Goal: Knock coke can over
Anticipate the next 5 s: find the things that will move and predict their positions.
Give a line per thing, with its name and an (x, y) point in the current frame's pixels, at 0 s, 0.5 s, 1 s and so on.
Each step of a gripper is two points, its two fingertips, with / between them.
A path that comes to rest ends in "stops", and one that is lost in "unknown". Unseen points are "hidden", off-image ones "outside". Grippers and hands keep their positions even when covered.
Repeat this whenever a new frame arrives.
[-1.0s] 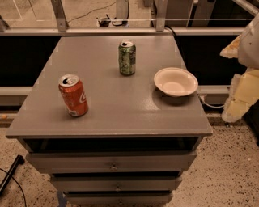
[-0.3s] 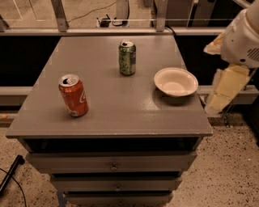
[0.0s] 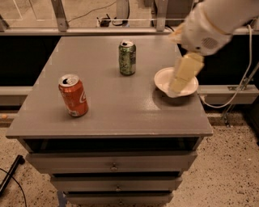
robot gripper: (172, 95)/(170, 37) (132, 79)/(127, 28) (115, 76)/(108, 25) (110, 92)/(107, 41) (100, 118)/(106, 68) (96, 121)/(104, 73) (93, 124)/(102, 78) (79, 124)/(89, 80) (64, 120)/(74, 79) (59, 120)/(69, 78) (59, 117)/(70, 73)

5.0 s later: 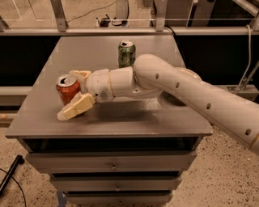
red coke can: (72, 96) (72, 96) (71, 96) (70, 77) (69, 58) (78, 58) (105, 58) (118, 66) (125, 76) (121, 85) (116, 92)
robot gripper: (59, 117)/(70, 73) (57, 115)/(68, 75) (53, 107)/(62, 82) (51, 88)/(60, 62) (49, 70)/(58, 42) (59, 70)/(67, 44) (91, 72)/(93, 51) (108, 82)/(109, 61) (117, 93)/(118, 73) (114, 102)/(115, 82) (113, 108)/(115, 82)

